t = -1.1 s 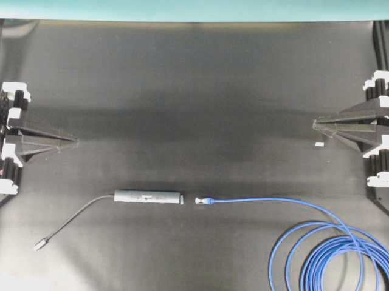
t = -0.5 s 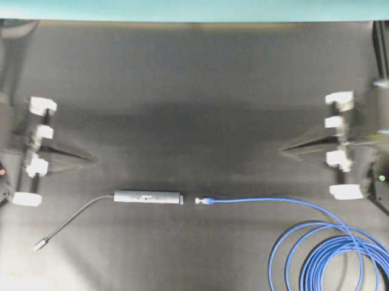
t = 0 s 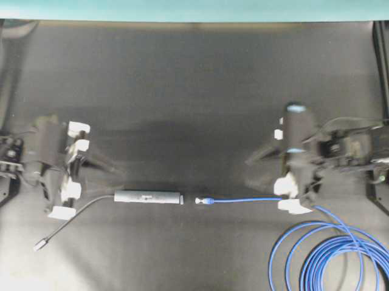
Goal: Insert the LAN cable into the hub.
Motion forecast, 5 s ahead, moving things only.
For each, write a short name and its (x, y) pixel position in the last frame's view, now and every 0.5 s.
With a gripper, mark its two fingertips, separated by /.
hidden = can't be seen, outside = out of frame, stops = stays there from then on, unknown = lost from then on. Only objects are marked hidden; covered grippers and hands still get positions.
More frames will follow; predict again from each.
silver USB hub: (147, 196) (147, 196) (147, 196) (147, 196) (144, 192) (143, 186) (141, 186) (141, 185) (143, 180) (145, 177) (146, 178)
blue LAN cable plug: (205, 201) (205, 201) (205, 201) (205, 201) (205, 201) (205, 201) (205, 201) (204, 199) (195, 189) (189, 181) (190, 181)
robot's left gripper: (129, 169)/(127, 181) (137, 168)/(132, 199) (145, 174)/(141, 204) (158, 181)/(155, 208) (155, 184)/(154, 198) (157, 176)/(156, 191) (154, 177)/(153, 191) (155, 177)/(154, 191) (157, 173)/(156, 188) (160, 168)/(159, 183) (162, 170)/(161, 185)
robot's right gripper: (246, 178)/(246, 159) (231, 201)/(231, 160) (227, 201)/(229, 160) (228, 205)/(229, 164) (224, 215)/(224, 175) (209, 221)/(210, 184) (203, 211)/(204, 186) (206, 207)/(206, 197) (191, 181)/(192, 171) (188, 187)/(189, 177) (189, 187)/(190, 177)

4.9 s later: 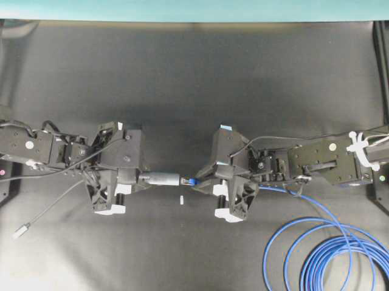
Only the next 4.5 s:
silver USB hub: (146, 178) (146, 178) (148, 178) (149, 178) (151, 178) (154, 175) (153, 174) (148, 176) (151, 178) (156, 181)
robot's left gripper: (162, 170)/(161, 185) (162, 170)/(161, 185) (164, 171)/(163, 186) (171, 171)/(169, 187) (173, 170)/(171, 185) (172, 171)/(170, 186) (170, 171)/(168, 185) (165, 169)/(163, 184) (166, 161)/(163, 190) unknown
robot's right gripper: (189, 187)/(190, 177) (187, 187)/(187, 177) (186, 187)/(187, 177) (188, 189)/(189, 179) (184, 185)/(185, 175) (183, 183)/(184, 173) (199, 189)/(205, 158) (220, 192)/(226, 155) (232, 192)/(237, 155) unknown

